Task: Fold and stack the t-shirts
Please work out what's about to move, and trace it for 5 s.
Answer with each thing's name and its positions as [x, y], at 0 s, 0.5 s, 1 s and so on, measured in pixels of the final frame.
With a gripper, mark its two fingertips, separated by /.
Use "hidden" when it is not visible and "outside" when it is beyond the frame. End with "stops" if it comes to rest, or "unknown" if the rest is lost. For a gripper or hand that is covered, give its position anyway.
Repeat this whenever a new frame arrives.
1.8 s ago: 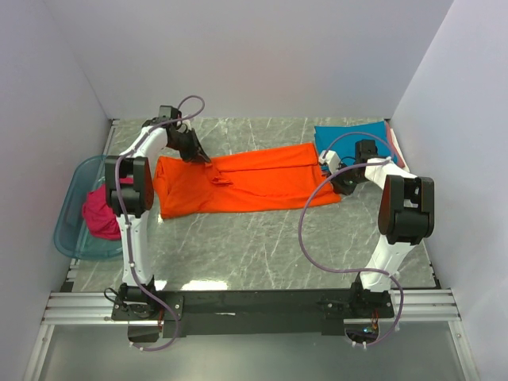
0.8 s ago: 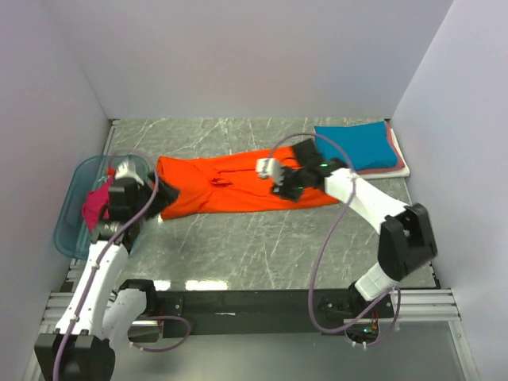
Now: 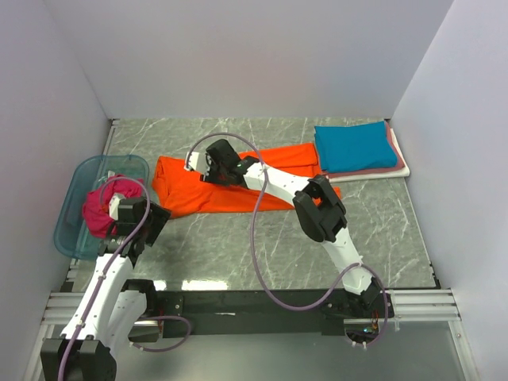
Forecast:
robot's right gripper: [219, 179]/[221, 168] [216, 184]/[218, 173] [217, 189]/[219, 180] [219, 179]/[219, 179] [231, 177]/[233, 174] [240, 162]/[245, 158] [224, 179]/[229, 168] [217, 179]/[219, 166] [216, 171]/[218, 159] [215, 165]/[219, 155] [221, 156]/[226, 146]

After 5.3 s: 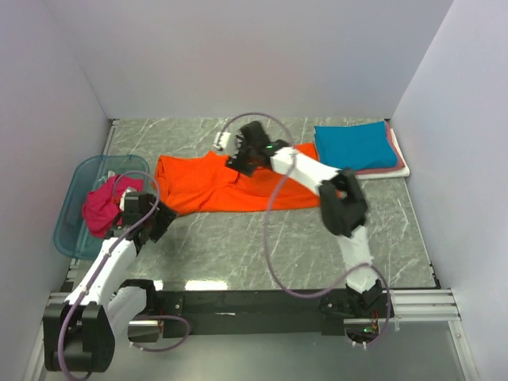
orange t-shirt: [246, 182] [246, 182] [246, 182] [246, 182] [246, 182] [247, 185] [249, 195] [254, 208] [258, 214] stops
robot's left gripper: [165, 228]/[177, 213] [164, 217]/[174, 206] [168, 209]/[171, 206] [165, 203]/[165, 202] [165, 204]/[165, 204] [165, 204]/[165, 204] [163, 210]/[164, 210] [166, 223]/[166, 223] [161, 224]/[171, 210] [172, 192]/[189, 180] [174, 185]/[189, 177]
robot's right gripper: [240, 171]/[245, 157] [280, 207]/[283, 193] [313, 223]/[315, 208] [325, 222]/[325, 208] [325, 211]/[326, 198] [328, 203]/[328, 203] [341, 224]/[341, 224] [347, 242]/[347, 242] [351, 256]/[351, 245] [342, 199]/[348, 193] [331, 189]/[339, 189]

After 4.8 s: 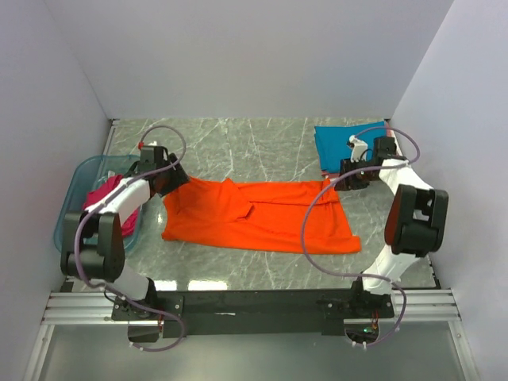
orange t-shirt: [260, 216] [260, 216] [259, 216] [257, 214] [254, 208] [251, 201] [251, 201] [251, 201] [251, 201] [251, 199] [246, 194]
robot's left gripper: [174, 188]/[189, 179] [173, 187]/[187, 179] [177, 189]/[185, 185] [183, 176]/[185, 176] [192, 155]/[193, 155] [190, 138]/[200, 133] [141, 98]/[167, 88] [167, 208]/[181, 195] [169, 199]/[182, 186] [172, 175]/[176, 173] [165, 154]/[181, 146]
robot's right gripper: [334, 189]/[342, 188] [328, 191]/[336, 192] [331, 195]/[331, 195] [341, 205]/[341, 205] [340, 210]/[340, 210] [339, 210]/[345, 212] [275, 230]/[276, 213] [251, 225]/[254, 208] [277, 217]/[281, 201] [280, 217]/[286, 201] [275, 235]/[277, 219]

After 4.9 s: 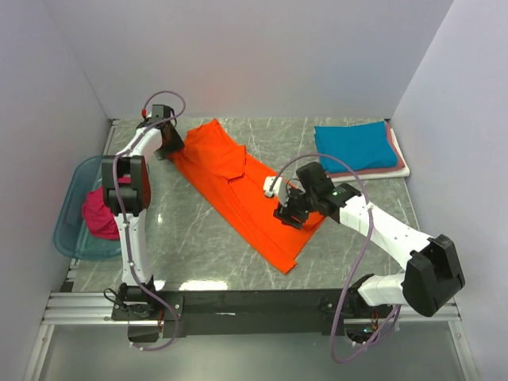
orange t-shirt: [246, 194] [246, 194] [246, 194] [241, 198] [233, 207] stops
robot's left gripper: [167, 157]/[180, 150] [133, 137]/[158, 125] [134, 178]/[158, 167] [140, 194]/[164, 184] [141, 198]/[165, 189] [148, 192]/[171, 184] [154, 195]/[177, 189] stops
robot's right gripper: [281, 224]/[285, 208] [264, 262]/[265, 245] [264, 259]/[264, 255] [256, 263]/[256, 263] [216, 274]/[216, 266] [255, 173]/[262, 169] [242, 158]/[250, 158] [242, 159]/[250, 160] [242, 158]/[248, 159] [245, 160]/[245, 160] [245, 155]/[245, 155]

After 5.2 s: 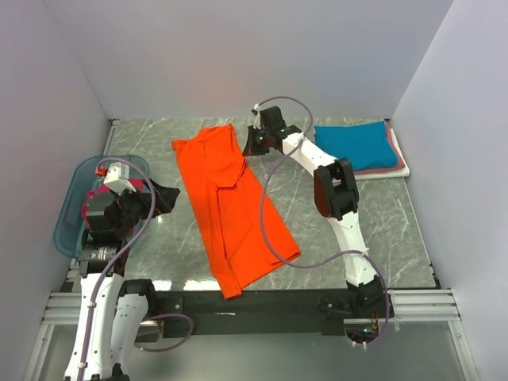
robot's left gripper: [155, 193]/[177, 189] [155, 193]/[177, 189] [155, 193]/[178, 189] [160, 193]/[182, 190] [231, 224]/[245, 239] [233, 295]/[246, 310] [227, 289]/[240, 301] [229, 287]/[235, 293] [234, 291]/[234, 291] stops
robot's right gripper: [243, 156]/[243, 156] [226, 167]/[226, 167] [213, 176]/[214, 176] [213, 187]/[220, 179] [289, 234]/[281, 210] [310, 263]/[301, 241] [309, 265]/[300, 244] [308, 268]/[299, 248] [301, 272]/[290, 253] [296, 266]/[286, 250] [289, 255]/[289, 254]

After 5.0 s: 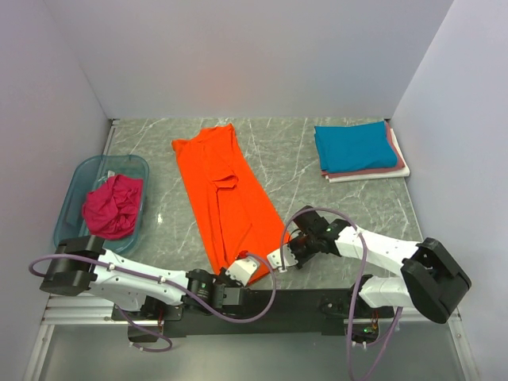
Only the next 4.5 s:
orange t-shirt: [230, 208] [230, 209] [231, 209] [231, 209] [231, 209] [231, 207] [229, 201] [226, 193] [225, 187] [225, 184]
robot's left gripper: [232, 292]/[232, 292] [232, 295]/[232, 295] [233, 296]/[233, 296] [232, 295]/[239, 301] [237, 296]/[237, 296] [230, 287]/[230, 287] [232, 262]/[232, 262] [210, 222]/[210, 222] [198, 200]/[198, 200] [197, 191]/[197, 191]
robot's right gripper: [289, 255]/[289, 255] [289, 257]/[289, 257] [290, 258]/[290, 258] [290, 259]/[290, 259] [292, 258]/[292, 258] [291, 257]/[291, 257] [278, 232]/[278, 232] [260, 197]/[260, 197] [254, 177]/[254, 177] [252, 173]/[252, 173]

